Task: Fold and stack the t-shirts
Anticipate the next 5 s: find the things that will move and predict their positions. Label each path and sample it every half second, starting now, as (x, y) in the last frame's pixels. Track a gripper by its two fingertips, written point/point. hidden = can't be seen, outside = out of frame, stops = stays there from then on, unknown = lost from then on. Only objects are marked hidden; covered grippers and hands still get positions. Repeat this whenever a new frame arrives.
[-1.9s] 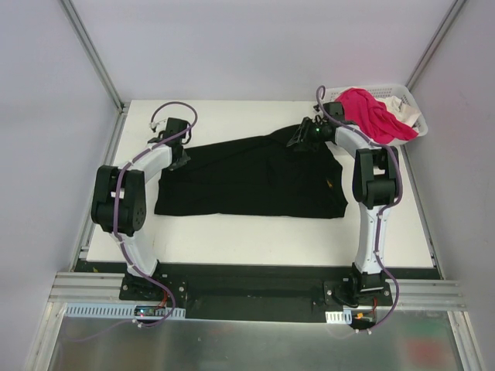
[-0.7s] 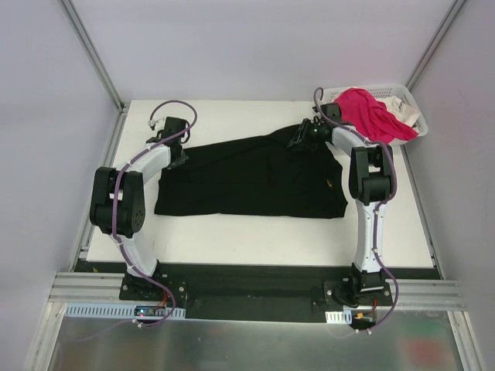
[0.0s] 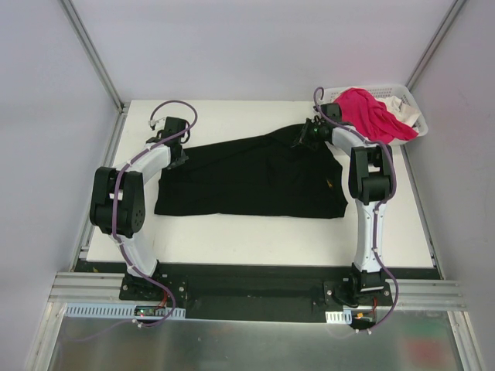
robot's right gripper: (293, 145)/(293, 145) (298, 142)/(298, 142) (302, 132)/(303, 132) (293, 141)/(300, 144) (286, 141)/(293, 144) (287, 142)/(294, 145) (290, 143)/(297, 146) (286, 141)/(292, 144) (283, 142)/(290, 144) (287, 143)/(287, 143) (290, 141)/(290, 141)

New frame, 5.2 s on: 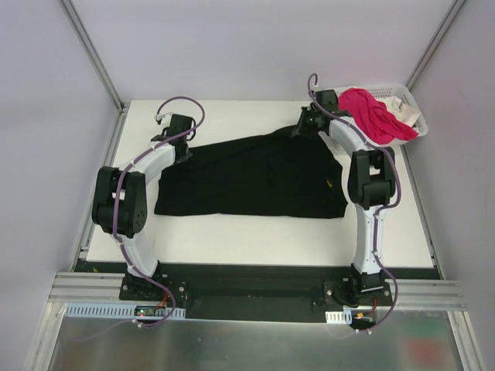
robot's left gripper: (177, 158)/(177, 158) (173, 147)/(173, 147) (163, 147)/(163, 147) (159, 144)/(159, 144) (160, 145)/(160, 145) (159, 147)/(159, 147) (160, 159)/(160, 159) (158, 164)/(158, 164) (158, 175)/(158, 175) (156, 187)/(171, 179) (153, 176)/(173, 163)
robot's right gripper: (293, 135)/(293, 135) (298, 126)/(298, 126) (306, 129)/(306, 129) (306, 132)/(306, 132) (303, 141)/(303, 141) (299, 156)/(299, 156) (298, 173)/(298, 173) (290, 189)/(290, 189) (288, 188)/(288, 188) (286, 190)/(291, 191) (293, 175)/(301, 177)

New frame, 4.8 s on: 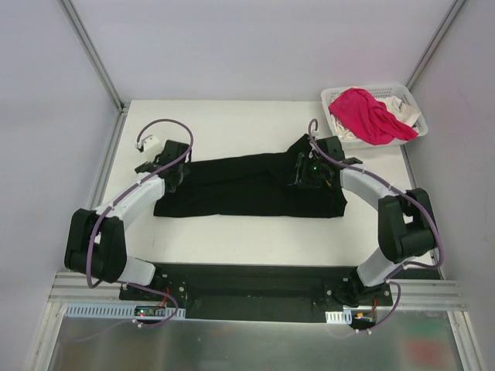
robot's left gripper: (154, 184)/(174, 172) (154, 165)/(174, 152) (166, 157)/(185, 147) (162, 142)/(182, 131) (164, 148)/(184, 138) (174, 153)/(195, 147) (193, 151)/(212, 151) (205, 159)/(220, 162) (205, 147)/(220, 151) (228, 156)/(243, 162) (228, 160)/(243, 167)
robot's right gripper: (289, 183)/(297, 185) (293, 154)/(300, 156) (292, 143)/(298, 145) (306, 141)/(313, 144) (297, 148)/(304, 152) (291, 157)/(298, 160) (287, 174)/(294, 177) (289, 172)/(295, 176) (300, 154)/(307, 157) (303, 176)/(310, 179) (289, 190)/(296, 193)

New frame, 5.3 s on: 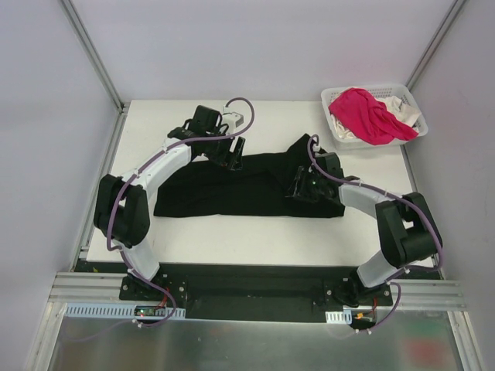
robot's left gripper: (227, 159)/(241, 166) (227, 159)/(241, 166) (227, 159)/(241, 166) (226, 158)/(240, 166) (225, 158)/(240, 165) (214, 154)/(230, 161) (185, 160)/(203, 159) (168, 157)/(186, 151) (160, 163)/(174, 153) (161, 173)/(173, 162) (160, 179)/(171, 169)
robot's right gripper: (286, 195)/(293, 197) (284, 188)/(291, 190) (286, 185)/(286, 185) (275, 184)/(275, 184) (266, 187)/(269, 187) (277, 177)/(288, 179) (280, 157)/(290, 159) (279, 157)/(288, 160) (282, 155)/(291, 159) (287, 153)/(296, 157) (287, 160)/(296, 164)

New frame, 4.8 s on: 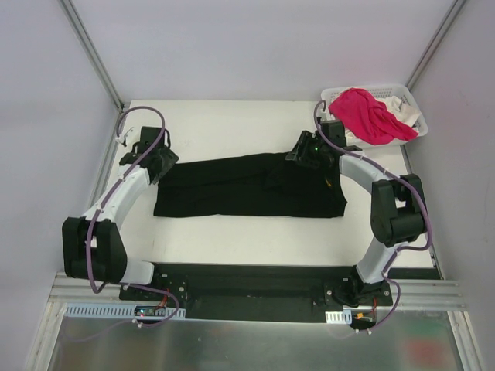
robot's left gripper: (159, 173)/(171, 162) (167, 189)/(180, 182) (159, 196)/(172, 190) (162, 189)/(173, 183) (169, 186)/(169, 185) (171, 185)/(171, 185) (172, 182)/(172, 182) stops
robot's right gripper: (287, 157)/(296, 161) (287, 160)/(296, 164) (289, 159)/(298, 163) (290, 158)/(299, 162) (292, 157)/(301, 162) (293, 166)/(302, 170) (301, 178)/(310, 183) (300, 187)/(309, 191) (297, 187)/(306, 192) (295, 186)/(303, 190) (295, 189)/(295, 189)

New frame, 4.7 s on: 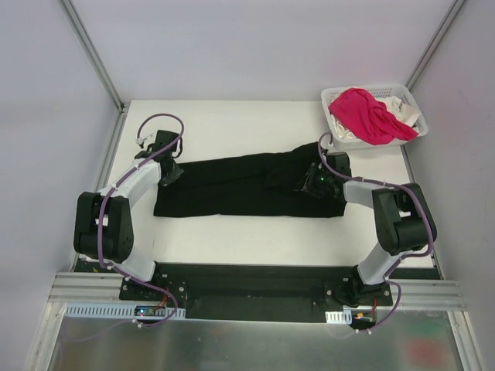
robot's left gripper: (172, 179)/(172, 179) (172, 180)/(172, 180) (169, 174)/(169, 174) (162, 160)/(162, 160) (160, 153)/(160, 153) (158, 153)/(158, 153) (146, 141)/(146, 141) (150, 133)/(150, 133) (159, 163)/(165, 160) (168, 178)/(173, 177) (169, 188)/(175, 186)
robot's right gripper: (294, 188)/(297, 190) (296, 186)/(296, 186) (307, 150)/(307, 150) (316, 143)/(316, 143) (320, 129)/(320, 129) (325, 113)/(325, 113) (326, 114)/(326, 114) (327, 114)/(327, 114) (325, 113)/(325, 113) (324, 115)/(324, 115) (323, 117)/(323, 117)

